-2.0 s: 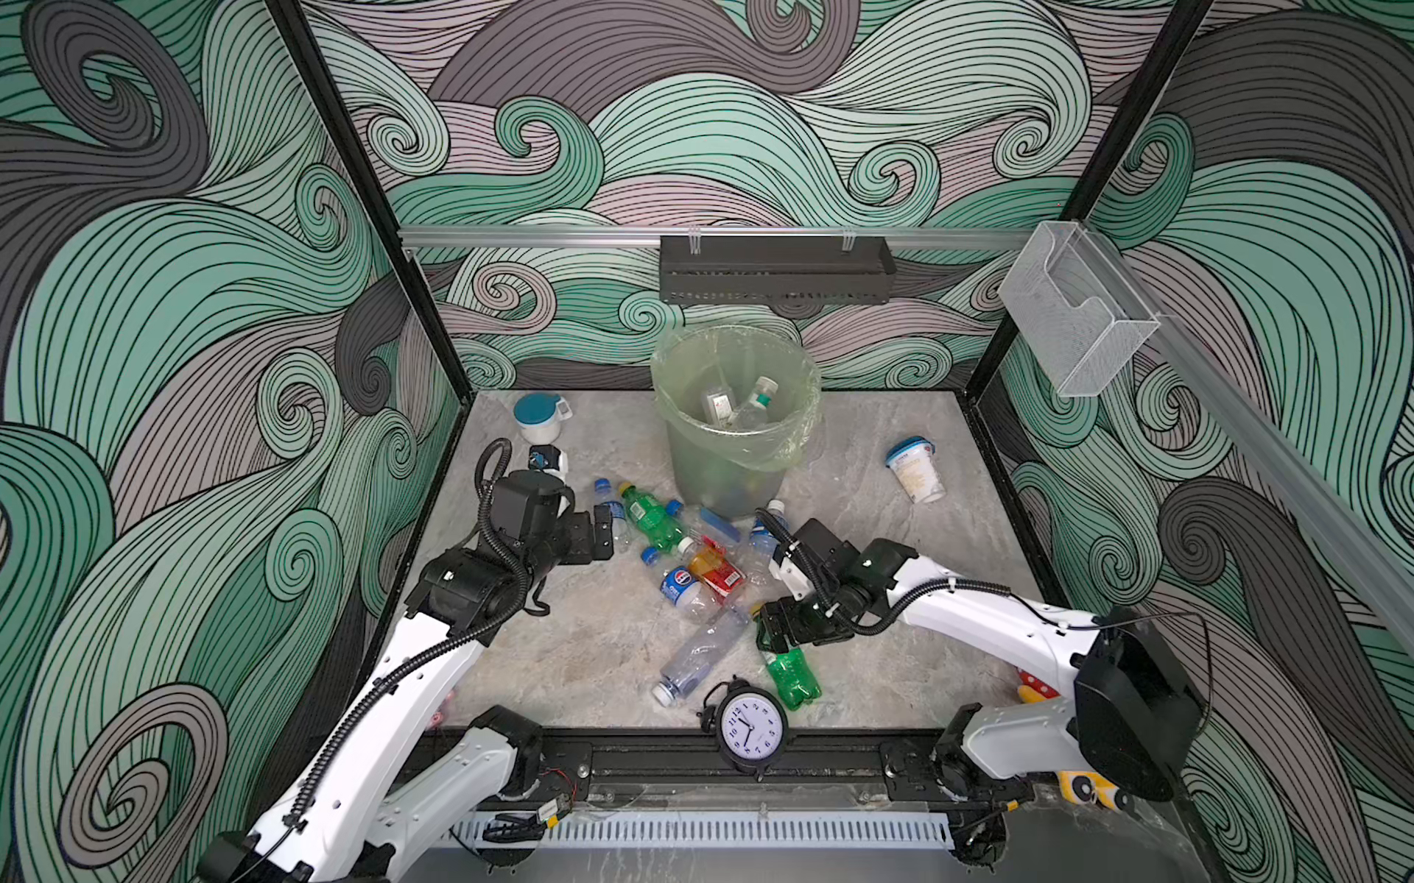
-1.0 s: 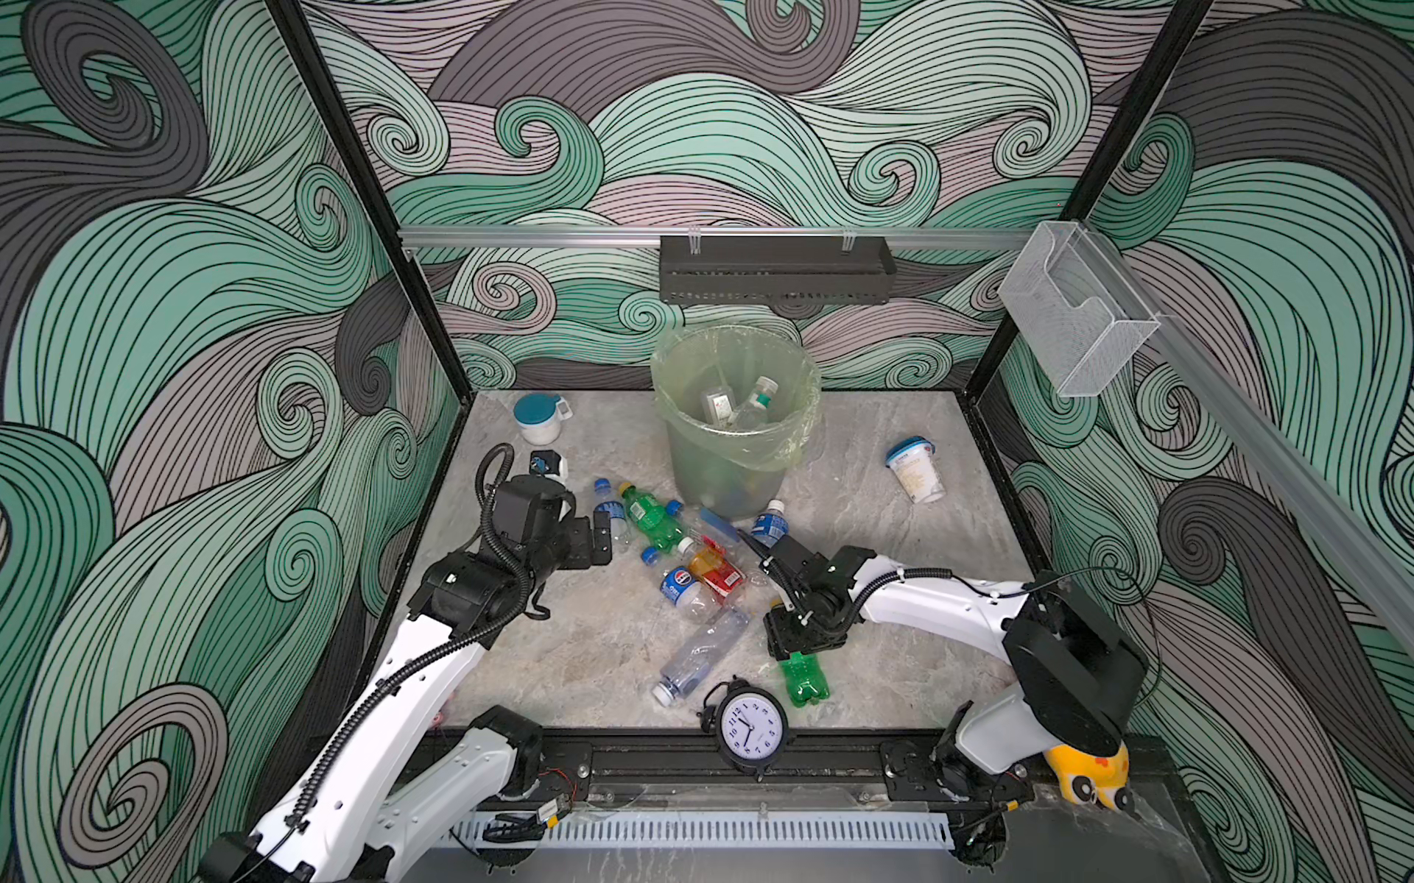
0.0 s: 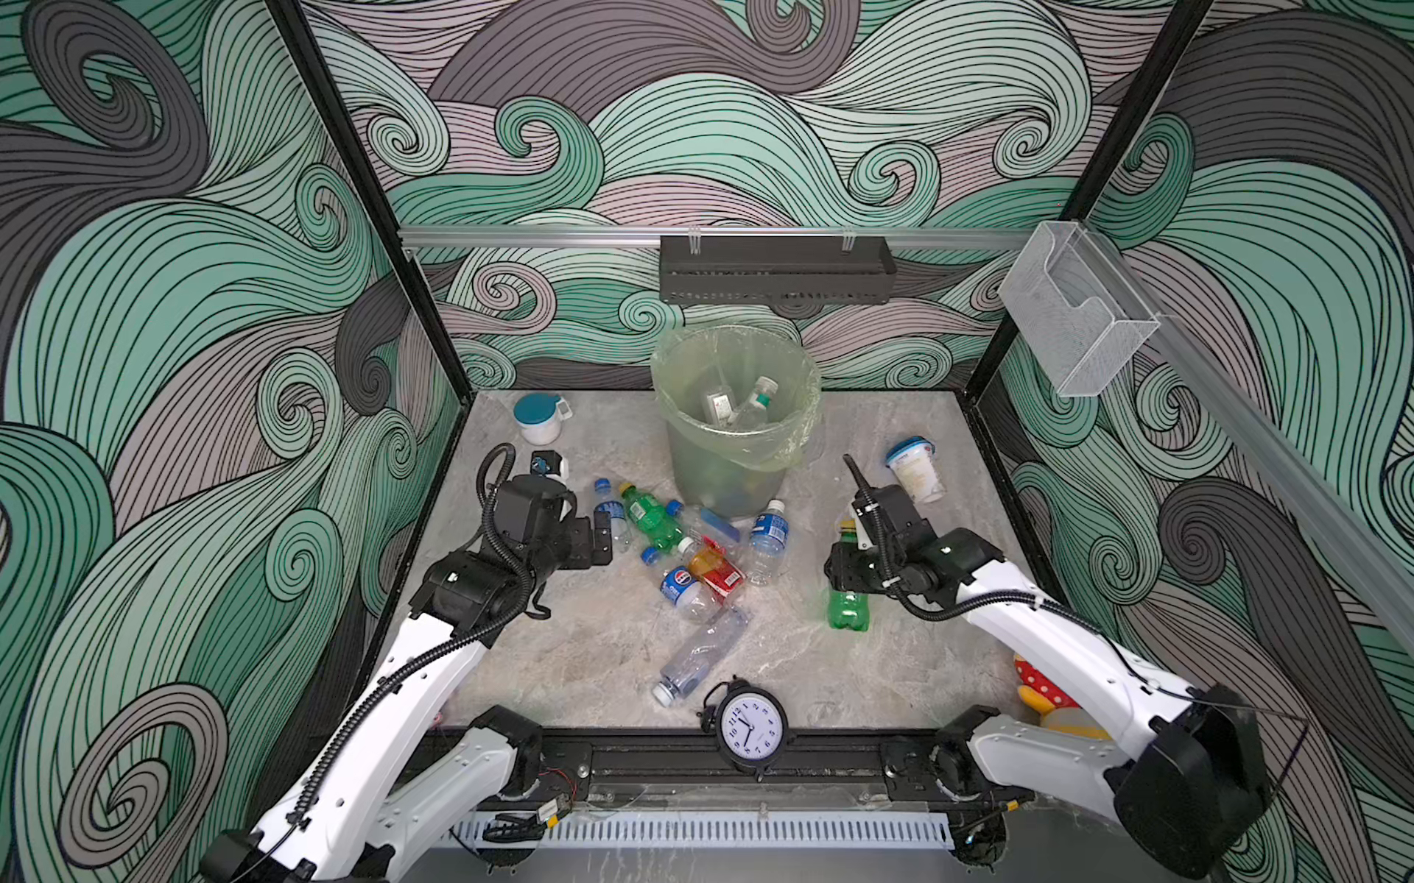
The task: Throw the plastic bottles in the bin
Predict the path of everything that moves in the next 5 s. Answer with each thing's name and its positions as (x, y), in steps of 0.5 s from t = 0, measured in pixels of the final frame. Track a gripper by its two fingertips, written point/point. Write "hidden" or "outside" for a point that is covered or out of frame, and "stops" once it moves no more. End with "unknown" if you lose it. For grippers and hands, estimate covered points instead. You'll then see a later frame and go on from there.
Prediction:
green soda bottle: (848, 578) (879, 532) (887, 523) (800, 385) (725, 397) (710, 410) stops
blue-capped water bottle: (614, 514) (614, 514) (614, 514) (614, 514) (614, 514) hidden hidden hidden hidden hidden (583, 488)
left gripper: (605, 510)/(608, 558) (608, 512)/(610, 558) (609, 512)/(612, 558) (612, 509)/(614, 555) (612, 517)/(614, 561) (619, 512)/(622, 553) (625, 503)/(629, 539) (625, 497)/(627, 532) (628, 495)/(616, 531) (625, 498)/(605, 531) (608, 486)/(605, 520)
right gripper: (833, 550)/(833, 585) (859, 519)/(873, 558) (867, 511)/(884, 560) (785, 355)/(803, 395) (786, 381)/(807, 422) (813, 438)/(834, 482) (833, 476)/(853, 522) (831, 483)/(851, 530) (827, 488)/(847, 534) stops

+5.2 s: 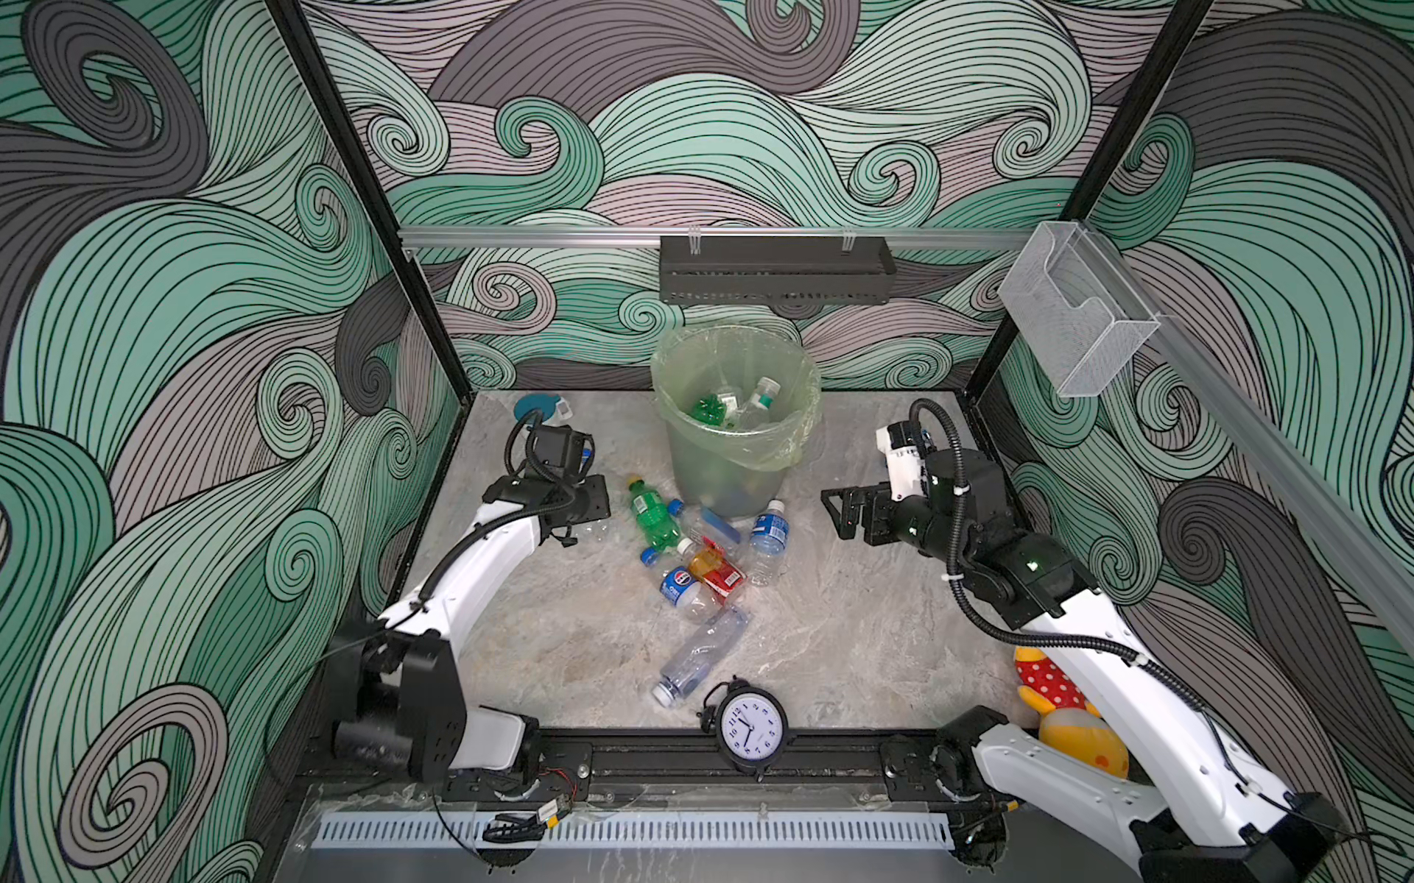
blue-capped water bottle: (583, 488) (561, 481) (584, 472) (688, 387) (725, 397) (727, 413) stops
white-capped bottle with blue label: (764, 539) (764, 539) (764, 539) (764, 539) (764, 539) (764, 539) (765, 539) (772, 541) (787, 537) (797, 531) (816, 514)
left gripper: (601, 479)/(605, 514) (588, 486)/(586, 528) (608, 472)/(600, 516) (681, 349)/(679, 379) (643, 392)/(641, 431) (601, 479)/(597, 523) (587, 511)/(587, 555) (583, 515)/(583, 561) (578, 519)/(579, 565) (573, 521)/(576, 568) (565, 524)/(570, 571)
right gripper: (822, 492)/(842, 536) (820, 490)/(837, 532) (818, 491)/(836, 533) (821, 495)/(839, 537) (818, 505)/(834, 544) (803, 517)/(809, 552) (779, 517)/(777, 550) (765, 524)/(762, 554) (778, 529)/(775, 558) (789, 528)/(787, 558) (806, 519)/(810, 554)

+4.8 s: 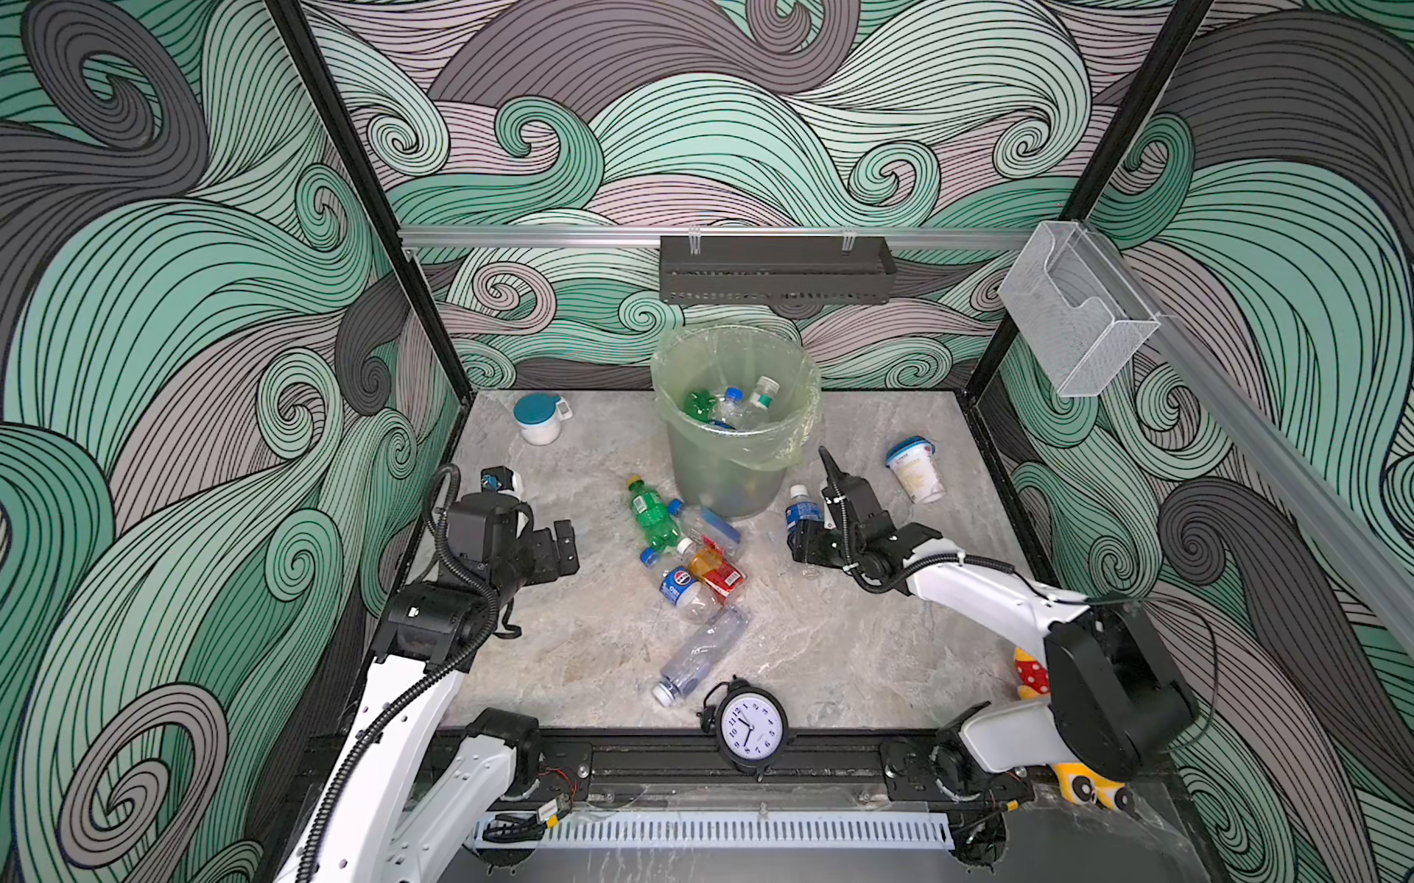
white-capped bottle with blue label: (804, 528) (843, 499) (886, 488) (789, 401) (732, 391) (713, 396) stops
clear unlabelled bottle: (703, 653) (703, 653) (703, 653) (703, 653) (703, 653) (703, 653) (703, 653) (703, 653) (699, 653) (705, 639) (692, 609)
left gripper: (570, 523)/(574, 570) (561, 525)/(566, 572) (561, 523)/(566, 572) (561, 530)/(566, 578) (581, 534)/(579, 582) (620, 544)/(606, 589) (667, 583)/(650, 623) (711, 627)/(690, 659) (724, 639)/(703, 672) (726, 630)/(705, 659) (714, 605)/(689, 638)
right gripper: (795, 528)/(795, 558) (829, 512)/(839, 552) (864, 510)/(881, 558) (777, 383)/(793, 428) (780, 400)/(802, 447) (807, 480)/(830, 524) (824, 512)/(840, 552) stops

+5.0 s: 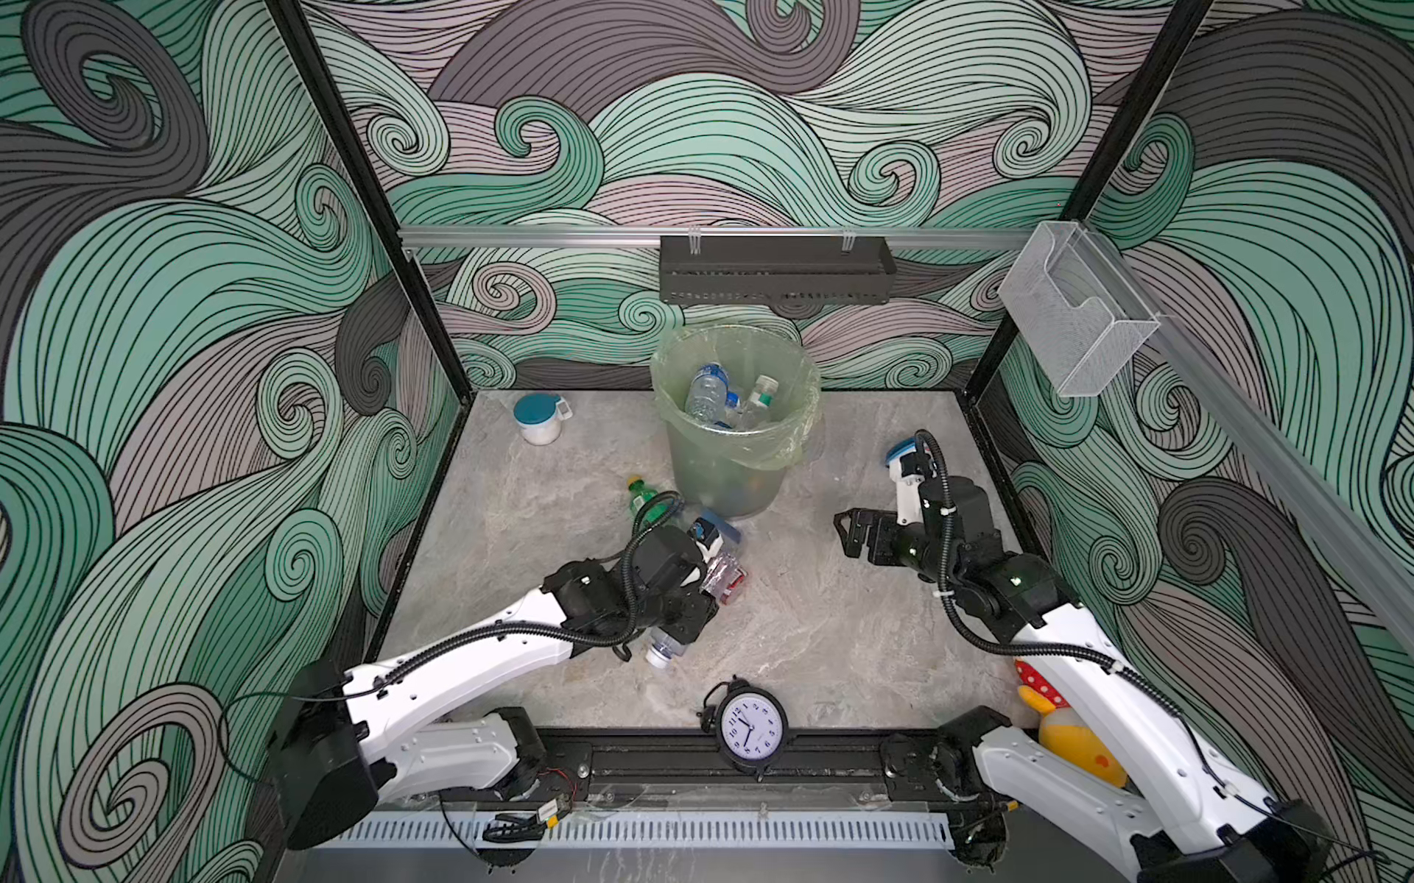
clear unlabelled bottle: (692, 609) (617, 555) (655, 413) (720, 347) (748, 403) stops
amber bottle with red label: (711, 567) (711, 567) (711, 567) (711, 567) (711, 567) (711, 567) (711, 567) (711, 566) (711, 562) (721, 556) (758, 553)
left gripper: (714, 605)/(689, 638) (635, 549)/(625, 594) (676, 407)/(667, 453) (713, 347)/(704, 391) (669, 447)/(665, 491) (623, 511)/(622, 558) (607, 537)/(607, 584) stops
right gripper: (835, 514)/(846, 554) (835, 514)/(846, 554) (835, 518)/(846, 558) (832, 524)/(844, 563) (806, 528)/(819, 566) (755, 535)/(769, 569) (720, 554)/(734, 587) (710, 569)/(726, 601) (711, 570)/(729, 601) (723, 572)/(745, 603) (762, 578)/(789, 613)

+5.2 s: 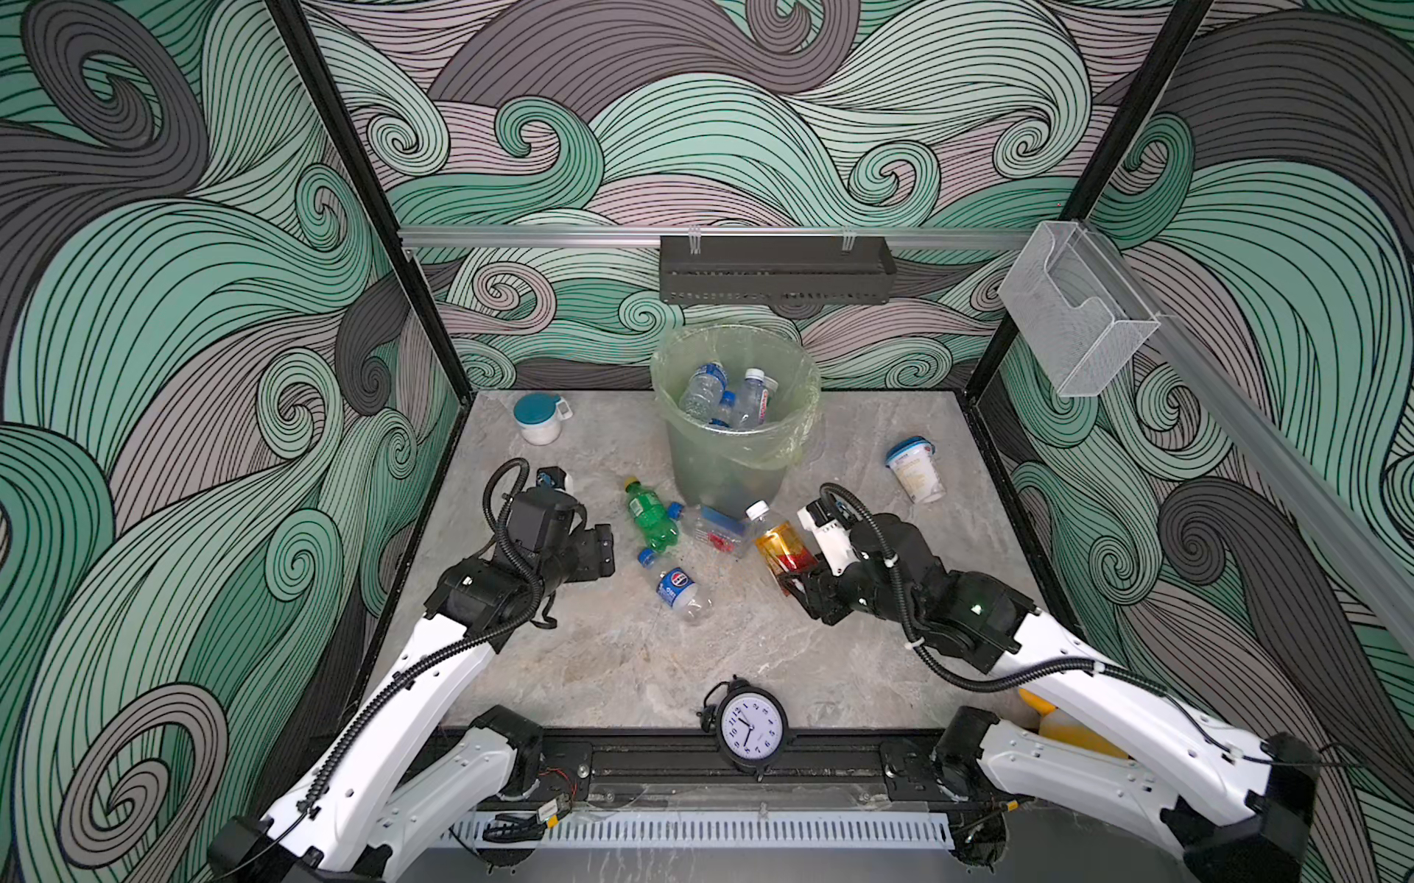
amber bottle with red label: (782, 550) (824, 510) (767, 414) (743, 411) stops
clear Pepsi bottle: (678, 587) (678, 587) (678, 587) (678, 587) (678, 587) (678, 587) (678, 587) (666, 589) (644, 583) (618, 560) (605, 507)
left gripper: (610, 528)/(612, 574) (610, 525)/(612, 572) (619, 531)/(616, 577) (635, 541)/(634, 584) (655, 552)/(648, 588) (676, 568)/(659, 599) (693, 576)/(660, 604) (684, 584)/(648, 612) (667, 585)/(629, 612) (645, 573)/(608, 596) (631, 532)/(605, 560)
right gripper: (784, 578)/(815, 616) (815, 543)/(848, 589) (760, 411)/(777, 451) (788, 425)/(812, 475) (815, 465)/(837, 513) (832, 484)/(850, 531) (843, 492)/(861, 538) (846, 494)/(864, 541) (844, 494)/(861, 540) stops

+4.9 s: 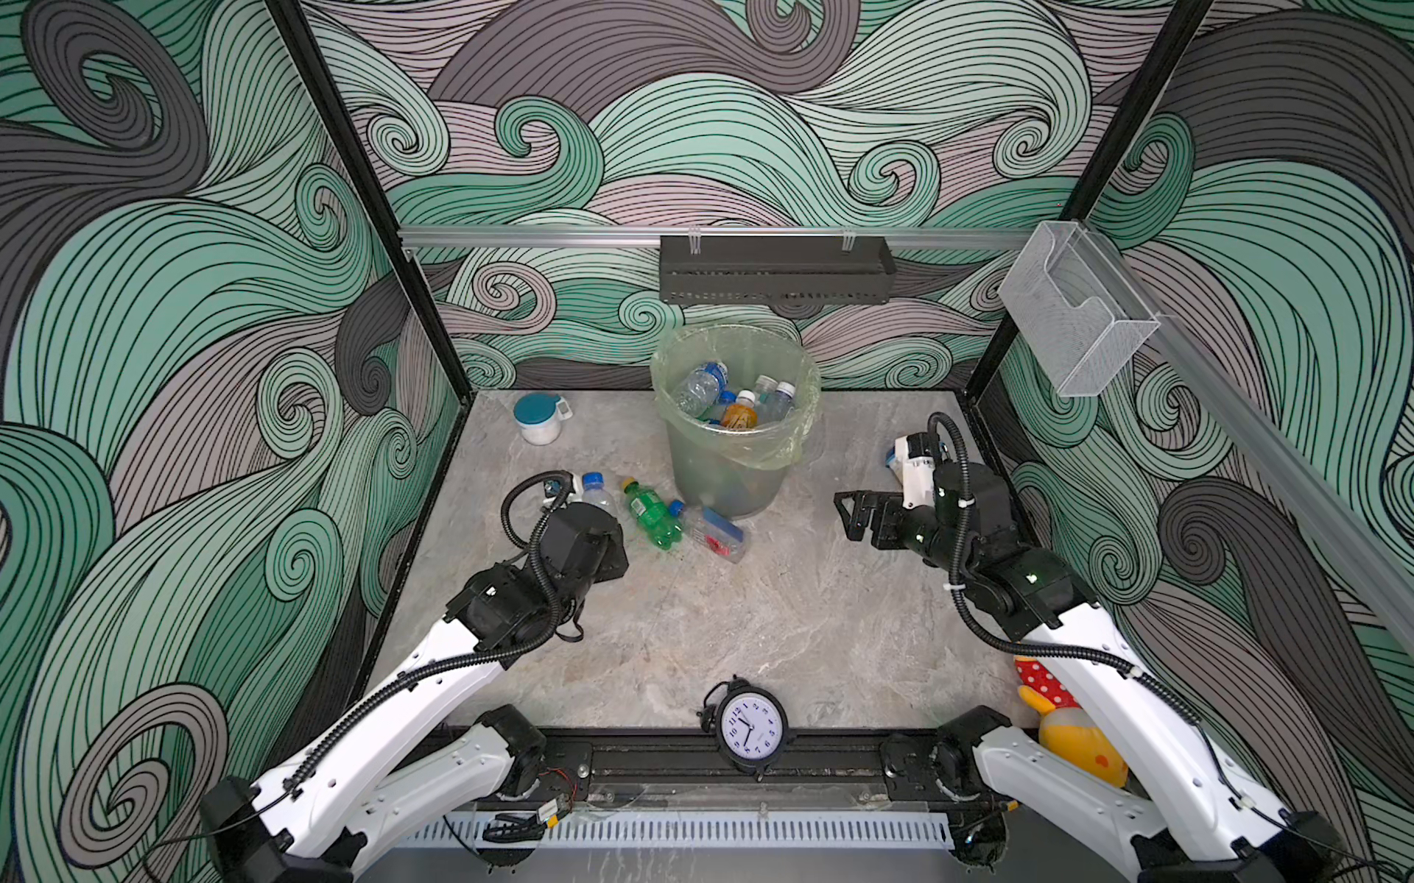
clear Pepsi bottle: (597, 523) (630, 464) (764, 395) stops
green soda bottle: (650, 514) (650, 514) (650, 514) (650, 514) (650, 514) (650, 514) (646, 518) (642, 519) (632, 517) (617, 555) (612, 578)
left gripper: (625, 552)/(592, 572) (647, 479)/(641, 528) (757, 324)/(757, 373) (674, 417)/(674, 466) (625, 494)/(630, 536) (653, 498)/(641, 535) (665, 509)/(634, 541) (664, 517)/(627, 547) (654, 519)/(616, 544) (639, 558)/(598, 580) (635, 580)/(592, 601)
right gripper: (835, 494)/(853, 539) (833, 497)/(851, 541) (839, 502)/(856, 548) (823, 512)/(841, 554) (806, 519)/(824, 556) stops

